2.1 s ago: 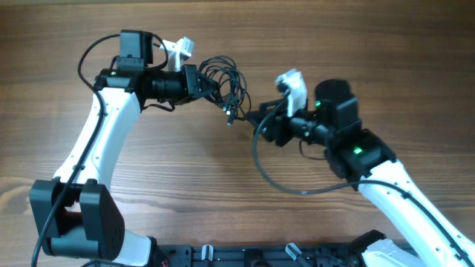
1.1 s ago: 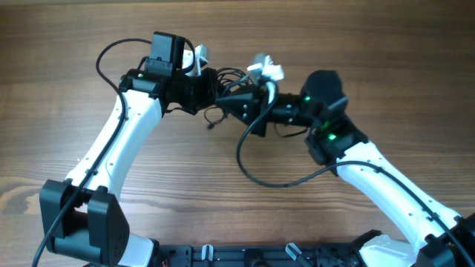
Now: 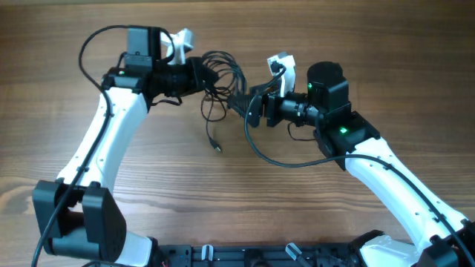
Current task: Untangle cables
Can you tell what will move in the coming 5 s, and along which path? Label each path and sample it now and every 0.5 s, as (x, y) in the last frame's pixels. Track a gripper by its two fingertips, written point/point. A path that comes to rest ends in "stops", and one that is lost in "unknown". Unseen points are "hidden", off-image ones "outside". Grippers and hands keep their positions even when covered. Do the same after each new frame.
black cable: (220, 88) (229, 92) (220, 91) (183, 85) (176, 70) (222, 89) (227, 90) (227, 92) (231, 95) (232, 98) (235, 103)
long black cable: (223, 80) (232, 85) (225, 87) (189, 88) (188, 88) (229, 113) (233, 113) (230, 115) (233, 119) (235, 121) (236, 124)
thin black cable: (218, 86) (224, 95) (221, 93) (180, 77) (177, 69) (223, 91) (229, 92) (228, 94) (232, 96) (233, 99) (236, 103)
robot's left gripper: (217, 77)/(217, 77) (230, 84)/(231, 84) (228, 85)/(228, 85) (146, 81)/(146, 81) (189, 68)/(189, 68) (223, 83)/(223, 83) (227, 82)/(227, 81) (226, 83)/(226, 83) (235, 87)/(235, 87) (222, 86)/(223, 86) (236, 92)/(236, 92)
robot's right gripper: (230, 101)/(249, 91) (226, 98)/(232, 104) (226, 97)/(226, 98) (234, 104)/(234, 104) (247, 105)/(269, 105) (244, 102)/(249, 96) (272, 106)/(274, 107) (256, 101)/(268, 98) (254, 97)/(265, 99) (257, 89)/(278, 87) (249, 101)/(269, 97)

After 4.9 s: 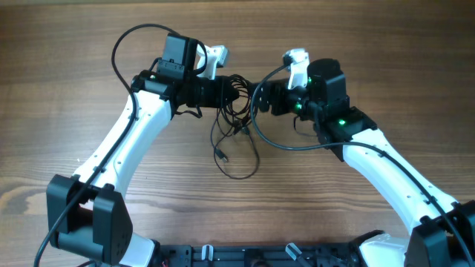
black cable: (235, 104) (236, 98) (239, 93) (225, 71) (233, 85) (230, 83) (227, 82) (234, 89) (240, 102) (231, 127) (233, 136)
long black cable: (236, 125) (237, 121) (239, 111) (235, 89) (242, 86) (237, 85) (233, 85) (249, 82) (267, 90) (272, 131) (284, 142)
thin black cable: (236, 104) (238, 98) (240, 92) (229, 73) (232, 79) (230, 79) (228, 80) (227, 79) (224, 82) (218, 108) (236, 125)
robot's left gripper: (237, 95)/(237, 95) (237, 87)/(237, 87) (251, 83)/(251, 83) (216, 69)/(216, 69) (223, 74)/(223, 74) (222, 73)/(222, 73) (224, 74)/(225, 74) (231, 80)/(231, 80) (213, 77)/(213, 77) (188, 84)/(215, 66) (185, 104)/(210, 81)
robot's right gripper: (249, 90)/(270, 86) (258, 103)/(278, 101) (251, 88)/(271, 92) (268, 76)/(285, 87) (279, 83)/(299, 85) (266, 89)/(284, 83) (243, 78)/(270, 76) (259, 89)/(287, 96) (319, 107)/(349, 122) (353, 104)/(383, 126) (300, 107)/(329, 112)

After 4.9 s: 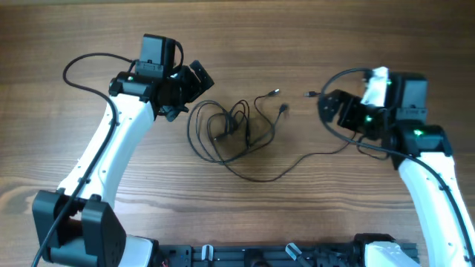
black cable: (233, 136) (233, 136) (233, 136) (233, 136) (233, 136) (233, 136) (233, 136) (233, 136) (233, 136) (233, 136) (233, 123)
long black cable: (284, 142) (284, 142) (284, 142) (284, 142) (284, 142) (283, 141) (281, 137) (281, 135) (281, 135) (281, 135) (281, 128)
thin black cable: (236, 125) (236, 125) (236, 125) (237, 125) (236, 124) (230, 120) (225, 115) (194, 98) (191, 97) (193, 101) (215, 105)
robot's left gripper: (184, 104)/(211, 81) (201, 113)/(221, 114) (213, 121)/(227, 125) (216, 120)/(229, 124) (232, 126)/(232, 126) (216, 101)/(216, 101) (216, 85)/(216, 85) (155, 29)/(156, 29) (145, 23)/(145, 23) (142, 35)/(143, 35) (197, 67)/(203, 64)
robot's right gripper: (318, 102)/(348, 112) (269, 114)/(297, 116) (270, 112)/(300, 115) (270, 111)/(299, 115) (272, 115)/(301, 121) (271, 112)/(300, 119) (222, 96)/(243, 108) (209, 100)/(233, 94) (183, 147)/(197, 129) (188, 144)/(188, 144) (208, 103)/(208, 102)

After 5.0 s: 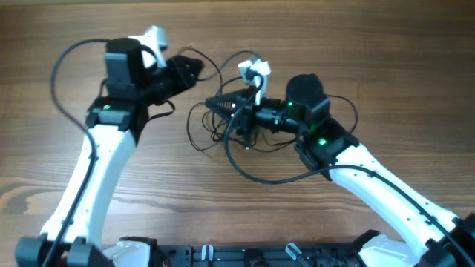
black cable: (233, 123) (239, 121) (245, 120) (249, 119) (249, 119) (339, 66) (446, 105) (463, 125) (465, 132) stops
long black cable: (281, 128) (281, 129) (281, 130) (281, 131) (281, 131) (275, 127) (271, 129) stops
thin black cable: (215, 105) (219, 113) (222, 121) (224, 126) (224, 126) (220, 125) (213, 126) stops
robot's left gripper: (197, 67)/(203, 64) (224, 125)/(250, 107) (212, 122)/(228, 90) (218, 156)/(226, 120) (214, 158)/(215, 131) (195, 142)/(195, 142) (178, 160)/(180, 135) (178, 164)/(180, 131) stops
robot's right gripper: (208, 103)/(208, 102) (241, 74)/(241, 74) (248, 79)/(248, 79) (249, 81)/(249, 81) (251, 85)/(251, 85) outside outside outside outside outside (408, 64)/(437, 94)

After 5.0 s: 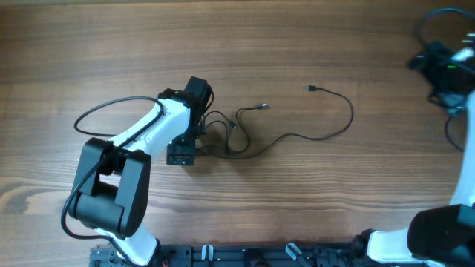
long black cable: (270, 130) (270, 130) (270, 130) (270, 130) (270, 130) (270, 130) (270, 130) (269, 130) (270, 94) (308, 45) (385, 36)
robot's left gripper: (179, 163)/(181, 131) (140, 134)/(146, 94) (124, 151)/(130, 110) (124, 152)/(130, 111) (124, 153)/(130, 112) (124, 153)/(130, 112) (124, 157)/(131, 116) (123, 168)/(131, 126) (151, 144)/(156, 103) (188, 140)/(199, 108) (195, 143)/(207, 113)
robot's right gripper: (408, 64)/(437, 94) (251, 90)/(284, 97) (189, 119)/(213, 117) (184, 113)/(185, 113) (230, 76)/(254, 78) (200, 181)/(210, 154) (202, 174)/(209, 149) (203, 159)/(204, 157) (215, 34)/(216, 34) outside outside

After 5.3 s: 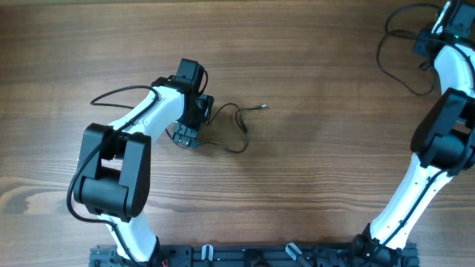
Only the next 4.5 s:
thin black cable: (211, 123) (211, 123) (211, 123) (212, 123) (225, 91) (304, 47) (338, 47) (330, 51) (328, 49) (327, 47)
robot's left gripper: (195, 143)/(207, 113) (192, 135)/(203, 105) (112, 98)/(114, 55) (94, 133)/(99, 88) stops
robot's right gripper: (429, 39)/(437, 41) outside (218, 81)/(240, 59) (201, 156)/(211, 125) (217, 123)/(218, 123) outside (310, 48)/(323, 40) outside (377, 60)/(435, 44) (384, 187)/(447, 178)

